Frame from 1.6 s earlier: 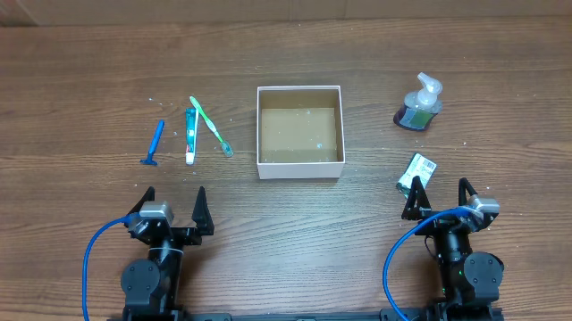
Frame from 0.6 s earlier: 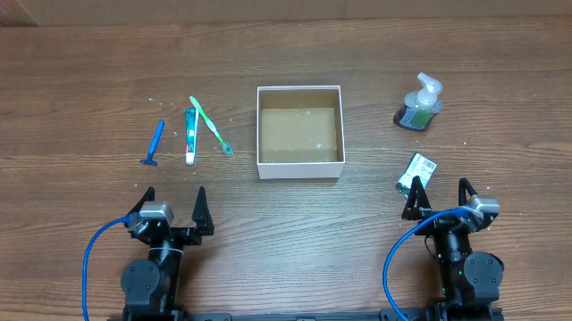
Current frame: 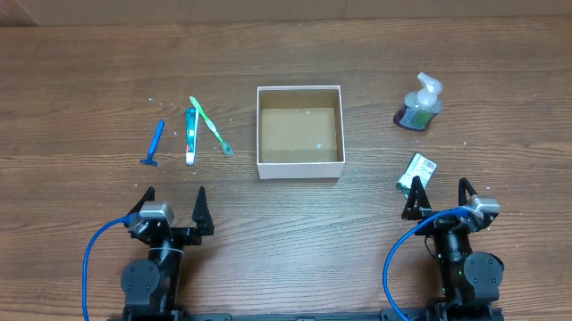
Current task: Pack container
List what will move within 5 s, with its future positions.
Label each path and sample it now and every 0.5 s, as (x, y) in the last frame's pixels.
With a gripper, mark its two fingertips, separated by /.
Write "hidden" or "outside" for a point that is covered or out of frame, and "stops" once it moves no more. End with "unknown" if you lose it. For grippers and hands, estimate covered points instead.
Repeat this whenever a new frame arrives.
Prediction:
soap pump bottle: (419, 105) (419, 105) (419, 105) (419, 105) (419, 105) (419, 105) (419, 105) (417, 105) (392, 102) (352, 95) (312, 89)
robot's right gripper: (416, 178)/(461, 180) (416, 178)/(461, 180) (409, 183)/(451, 185) (413, 135)/(461, 139) (409, 86)/(459, 80) (416, 76)/(462, 74) (416, 87)/(453, 88) (415, 90)/(437, 91) (424, 86)/(431, 86) (401, 62)/(410, 60) (312, 74)/(318, 68)

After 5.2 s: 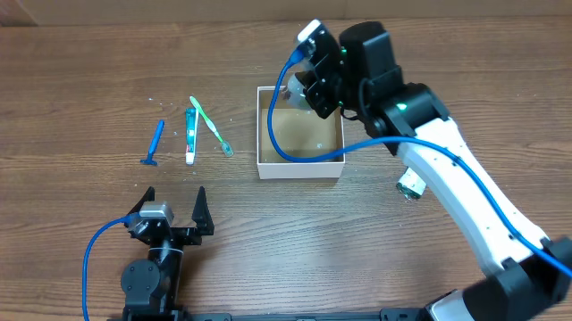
soap pump bottle: (303, 90) (293, 97) (287, 103) (281, 106) stops
green and white soap packet: (416, 175) (416, 175) (416, 175) (416, 175) (416, 175) (416, 175) (416, 175) (416, 175) (416, 175) (416, 174) (418, 157)
robot's right gripper: (302, 76)/(308, 70) (287, 88)/(292, 82) (281, 97)/(285, 91) (273, 95)/(277, 89) (264, 101)/(281, 76) (264, 88)/(286, 67) (334, 64)/(385, 56) (418, 96)/(463, 114) (404, 153)/(441, 174) (400, 167)/(427, 185) (405, 170)/(421, 180)

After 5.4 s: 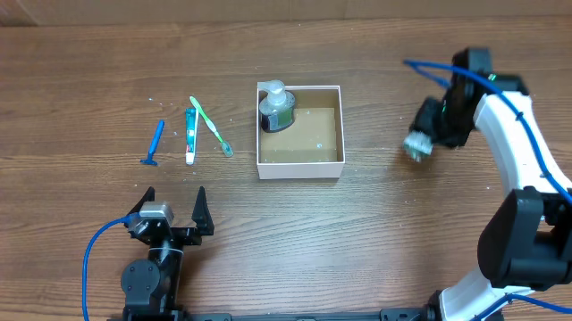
green and white soap packet: (422, 136) (343, 101) (323, 113) (316, 123) stops
robot's left gripper: (154, 190)/(201, 189) (154, 190)/(201, 189) (154, 190)/(201, 189) (154, 190)/(201, 189) (154, 190)/(201, 189) (154, 190)/(201, 189) (154, 190)/(201, 189) (152, 190)/(199, 188) (155, 190)/(201, 188) (142, 187)/(193, 185) (161, 152)/(208, 147)
robot's right gripper: (413, 125)/(430, 132) (329, 98)/(348, 96) (310, 117)/(328, 115) (308, 122)/(327, 120) (306, 120)/(327, 119) (304, 120)/(334, 117) (355, 52)/(405, 56) (418, 94)/(459, 112) (390, 115)/(429, 131) (419, 112)/(456, 132) (419, 112)/(456, 133)

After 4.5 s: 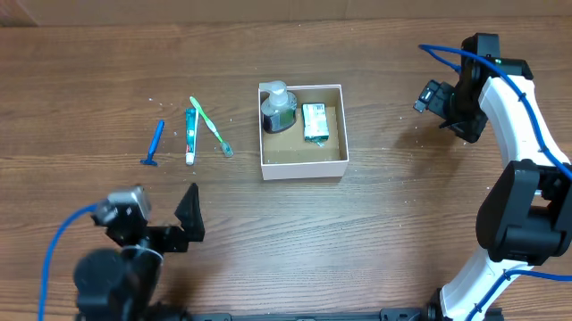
teal toothpaste tube: (190, 136) (190, 136) (190, 136) (190, 136) (190, 136) (192, 136) (188, 128) (199, 82) (309, 91) (312, 134) (303, 156)
robot's left gripper: (142, 187)/(193, 185) (161, 152)/(208, 147) (170, 133)/(208, 126) (173, 150)/(209, 145) (175, 146)/(203, 145) (185, 144)/(197, 143) (187, 146)/(191, 145) (176, 74)/(182, 74) (302, 99)/(306, 106) (294, 137)/(295, 142) (289, 146)/(291, 156)

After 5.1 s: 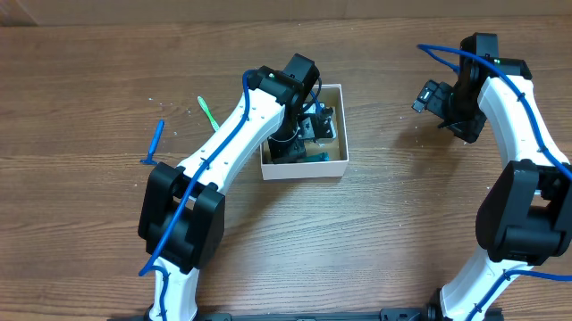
robot's left gripper: (286, 140)/(291, 161) (298, 126)/(302, 150) (180, 68)/(226, 76) (177, 106)/(212, 96) (196, 126)/(226, 115) (198, 130)/(227, 119) (198, 131)/(227, 119) (199, 135)/(226, 122) (200, 145)/(226, 133) (204, 136)/(220, 130) (210, 130)/(213, 129)

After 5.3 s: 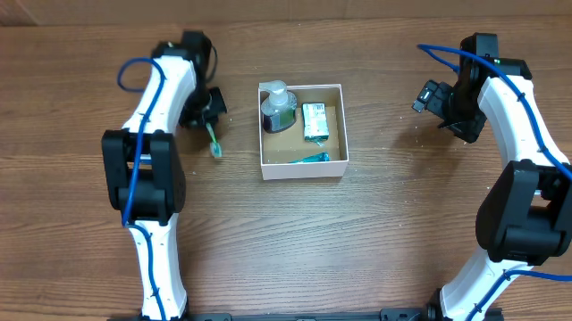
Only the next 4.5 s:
green toothbrush: (209, 123) (236, 70) (273, 84) (294, 129) (310, 124) (303, 132) (301, 142) stops
robot's left gripper: (208, 126)/(211, 125) (215, 51)/(218, 51) (312, 108)/(313, 111) (294, 138)/(295, 140) (307, 124)/(308, 126) (296, 132)/(298, 134) (292, 118)/(305, 138) (308, 97)/(321, 116) (182, 76)/(215, 86) (146, 125)/(178, 126)

